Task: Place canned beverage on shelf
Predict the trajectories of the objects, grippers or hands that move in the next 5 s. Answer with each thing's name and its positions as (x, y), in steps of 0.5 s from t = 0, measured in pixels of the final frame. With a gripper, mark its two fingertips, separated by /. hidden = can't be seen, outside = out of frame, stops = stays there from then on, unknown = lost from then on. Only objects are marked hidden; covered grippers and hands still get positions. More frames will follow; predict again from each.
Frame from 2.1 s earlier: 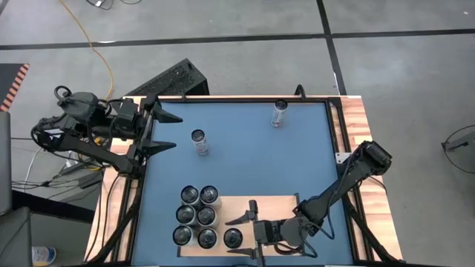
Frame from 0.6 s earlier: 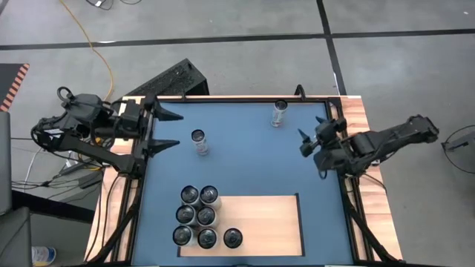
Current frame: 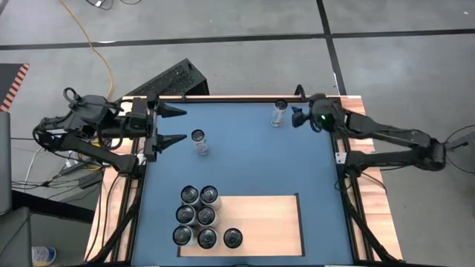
white beverage can with pink lettering: (279, 113) (279, 113) (279, 113) (277, 116) (275, 119) (275, 137) (264, 169) (245, 218) (234, 225) (232, 222) (231, 213)
robot's left gripper: (187, 113)/(187, 135) (188, 116)/(189, 138) (188, 118)/(189, 140) (188, 118)/(189, 140) (189, 123)/(188, 145) (200, 138)/(197, 159) (214, 164)/(199, 183) (217, 179)/(197, 194) (225, 203)/(203, 212) (219, 217)/(194, 225) (222, 216)/(199, 225)
robot's right gripper: (294, 106)/(309, 100) (274, 104)/(289, 96) (272, 110)/(286, 103) (274, 112)/(282, 108) (270, 116)/(278, 110) (281, 140)/(283, 128) (276, 173)/(272, 156) (260, 221)/(251, 207) (249, 228)/(239, 216) (247, 220)/(235, 208) (246, 213)/(234, 201)

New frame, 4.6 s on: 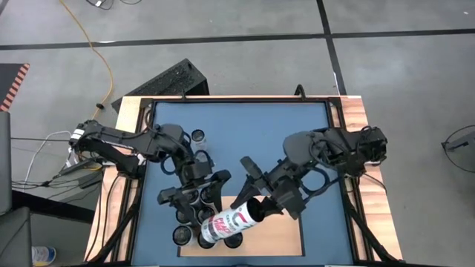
white beverage can with pink lettering: (232, 221) (230, 212) (228, 204) (224, 203) (222, 203) (221, 202) (223, 189) (229, 141) (222, 145) stops
robot's left gripper: (219, 217)/(194, 226) (222, 216)/(199, 225) (224, 215)/(202, 224) (224, 215)/(202, 226) (219, 218)/(199, 226) (219, 218)/(200, 227) (229, 200)/(214, 213) (235, 143)/(234, 162) (229, 141)/(228, 161) stops
robot's right gripper: (247, 220)/(235, 208) (246, 209)/(234, 197) (245, 201)/(231, 190) (239, 199)/(225, 189) (236, 199)/(219, 184) (236, 197)/(215, 176) (244, 157)/(238, 127) (236, 151)/(240, 123) (233, 146)/(235, 118) (237, 153)/(237, 126) (231, 157)/(227, 131)

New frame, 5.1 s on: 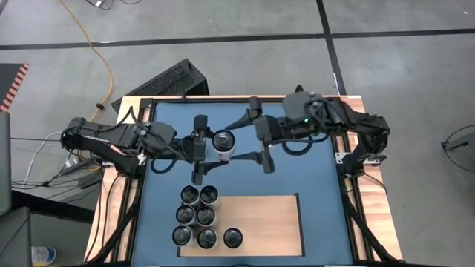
white beverage can with pink lettering: (223, 145) (221, 144) (218, 142) (229, 140) (245, 139) (274, 149) (290, 164) (269, 179) (247, 193) (234, 197) (236, 204)
robot's left gripper: (230, 141)/(229, 160) (230, 139)/(230, 158) (230, 135)/(230, 155) (230, 138)/(230, 158) (227, 139)/(227, 160) (202, 125)/(203, 147) (177, 122)/(176, 146) (178, 123)/(177, 147) (180, 125)/(178, 148) stops
robot's right gripper: (229, 158)/(225, 132) (224, 155)/(217, 129) (217, 149)/(212, 129) (223, 149)/(219, 133) (260, 129)/(260, 111) (270, 144)/(271, 129) (288, 175)/(293, 162) (263, 183)/(263, 170) (244, 198)/(243, 185) (232, 204)/(232, 191) (232, 210)/(233, 197)

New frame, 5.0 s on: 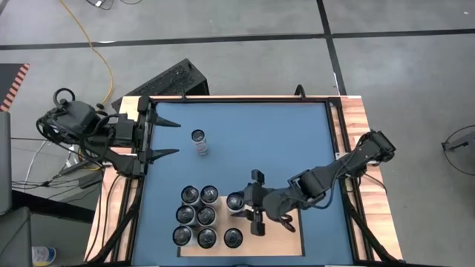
robot's right gripper: (232, 210)/(233, 197) (231, 212)/(233, 199) (232, 214)/(233, 198) (232, 215)/(233, 198) (232, 218)/(233, 195) (234, 222)/(235, 199) (253, 217)/(253, 197) (255, 191)/(255, 189) (244, 193)/(244, 193) (238, 195)/(238, 195) (231, 193)/(231, 193)

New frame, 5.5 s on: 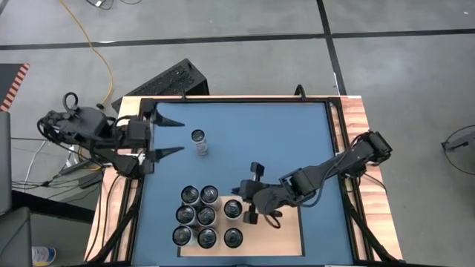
robot's left gripper: (185, 126)/(185, 147) (178, 106)/(184, 122) (173, 95)/(178, 110) (186, 99)/(188, 113) (192, 112)/(191, 126) (192, 114)/(192, 129) (192, 117)/(193, 131) (200, 123)/(200, 136) (202, 126)/(202, 139) (202, 128)/(203, 140) (201, 130)/(202, 141)
robot's right gripper: (232, 191)/(232, 191) (242, 174)/(243, 170) (243, 182)/(247, 169) (251, 182)/(255, 167) (248, 168)/(252, 153) (246, 151)/(252, 138) (242, 144)/(248, 132) stops

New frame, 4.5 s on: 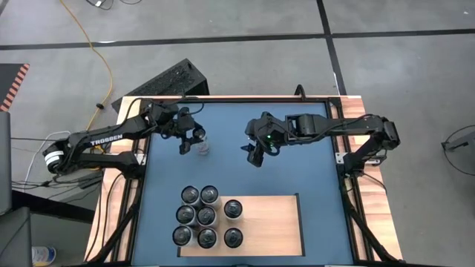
white beverage can with dark lid: (201, 142) (201, 141) (200, 141) (200, 142) (200, 139) (197, 126) (200, 121) (204, 125) (208, 128) stops
robot's left gripper: (202, 128)/(203, 140) (201, 130)/(202, 141) (199, 130)/(201, 144) (201, 130)/(203, 144) (201, 131)/(203, 141) (198, 121)/(200, 131) (200, 113)/(201, 126) (204, 117)/(206, 131) (211, 121)/(211, 135) (214, 123)/(213, 137) (214, 125)/(213, 139)
robot's right gripper: (241, 147)/(246, 134) (241, 146)/(246, 134) (241, 147)/(246, 134) (241, 147)/(246, 134) (238, 142)/(242, 129) (231, 123)/(236, 109) (219, 121)/(222, 105) (214, 132)/(217, 110) (209, 133)/(212, 112) (205, 138)/(207, 118) (206, 134)/(207, 121)

